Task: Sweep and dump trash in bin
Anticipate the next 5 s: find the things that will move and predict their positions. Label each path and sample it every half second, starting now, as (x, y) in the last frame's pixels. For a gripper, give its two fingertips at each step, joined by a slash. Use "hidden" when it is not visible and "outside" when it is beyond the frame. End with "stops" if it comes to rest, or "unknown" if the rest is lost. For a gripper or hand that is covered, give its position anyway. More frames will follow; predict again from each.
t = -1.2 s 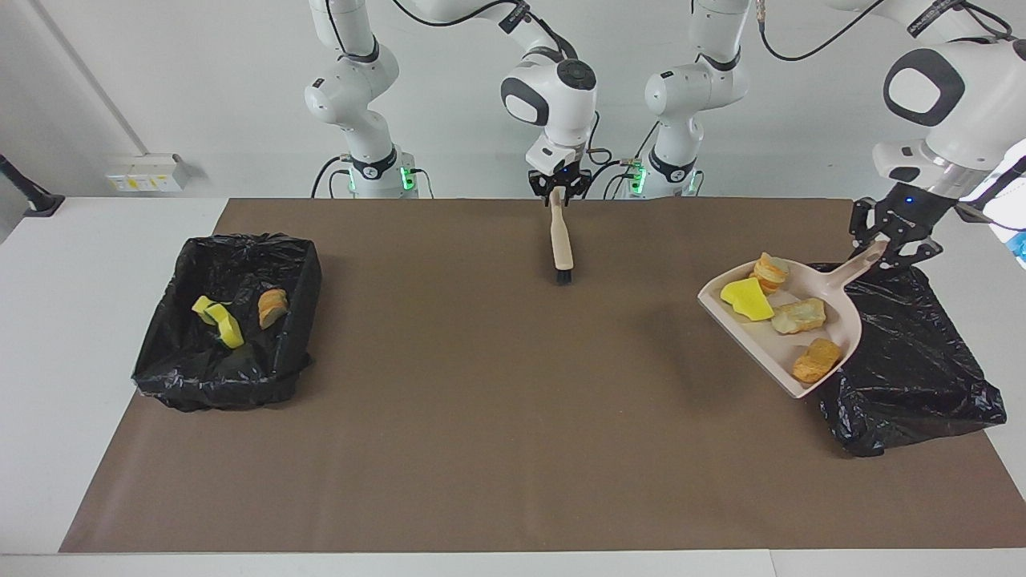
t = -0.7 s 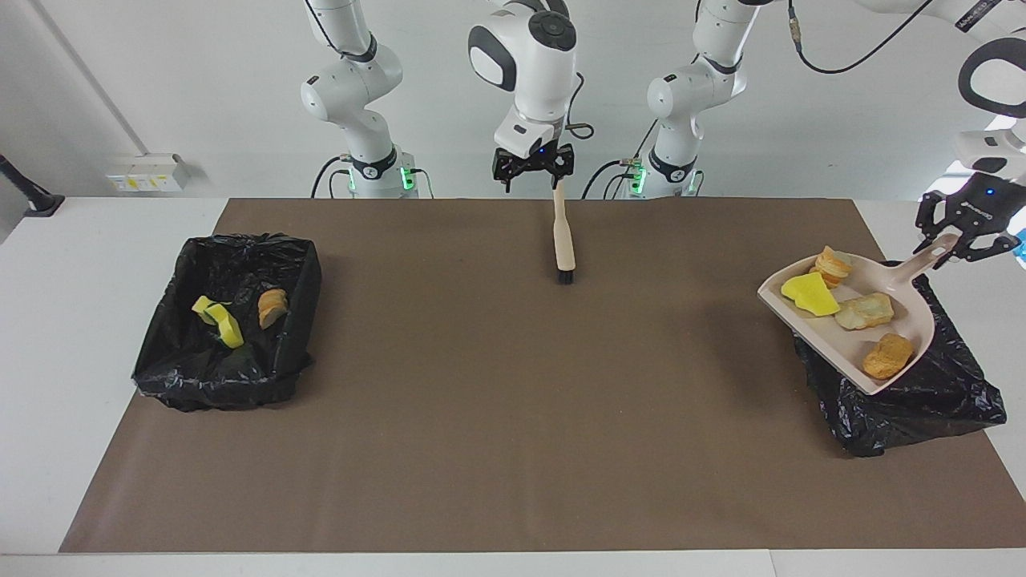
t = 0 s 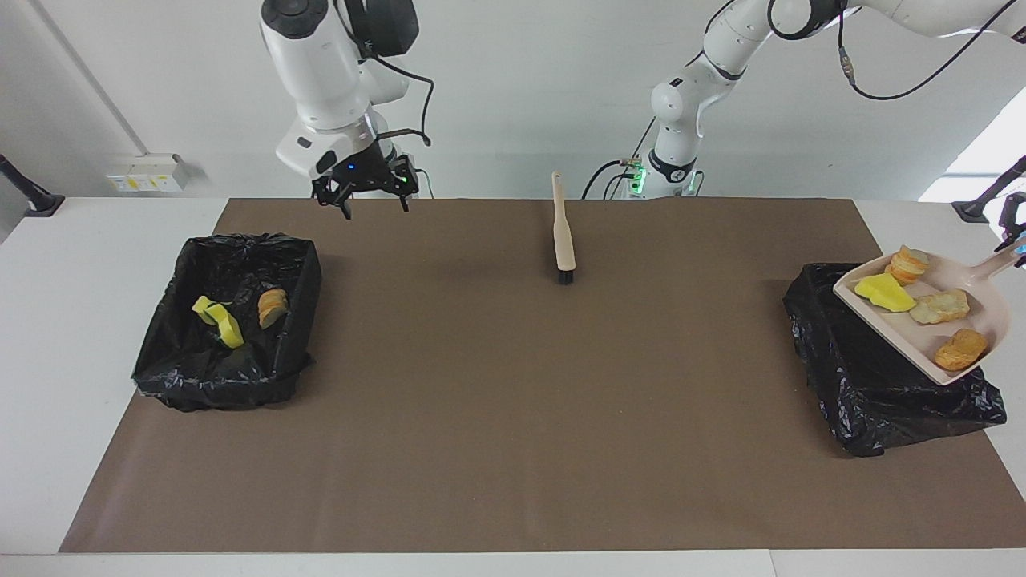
beige dustpan: (930, 309) (947, 302) (942, 306) (961, 306) (976, 307) (922, 293) (802, 324) (700, 352) (623, 366) (569, 378) (548, 379)
yellow sponge piece: (883, 292) (898, 286) (875, 297) (840, 305) (840, 305) (840, 305) hidden (840, 305) stops
small crusty bread piece: (906, 264) (928, 263) (910, 295) (874, 316) stops
long pale bread piece: (939, 306) (954, 300) (921, 322) (890, 341) stops
orange-brown nugget: (960, 349) (965, 342) (932, 353) (901, 375) stops
robot's left gripper: (1004, 249)/(1021, 261) outside outside outside outside outside (878, 239)/(898, 251) (718, 262)/(737, 269) (617, 283)/(634, 286) (572, 301)/(588, 303) (557, 302)/(573, 305)
robot's right gripper: (351, 216)/(404, 209) (263, 220)/(315, 222) (220, 203)/(273, 208) (222, 194)/(277, 199) (227, 195)/(282, 199) (222, 198)/(278, 202) (225, 208)/(282, 212) stops

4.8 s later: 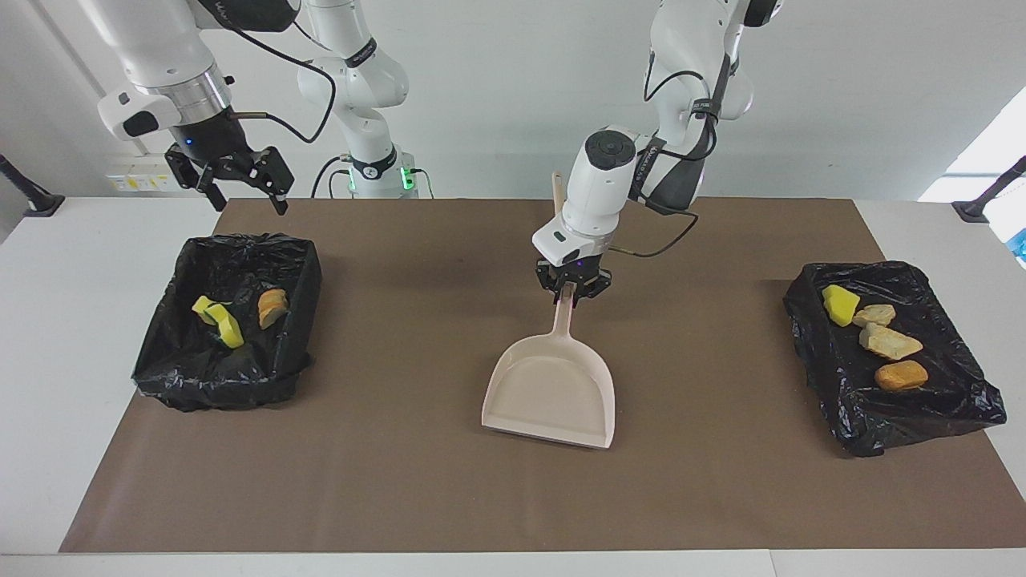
robot's left gripper: (557, 302)/(573, 305) (554, 303)/(570, 306) (550, 304)/(567, 306) (551, 305)/(596, 307) (640, 309)/(687, 307) (717, 296)/(764, 294) (757, 255)/(808, 255) (777, 204)/(832, 203) (786, 195)/(840, 193) (787, 197)/(841, 195) (788, 204)/(843, 202)

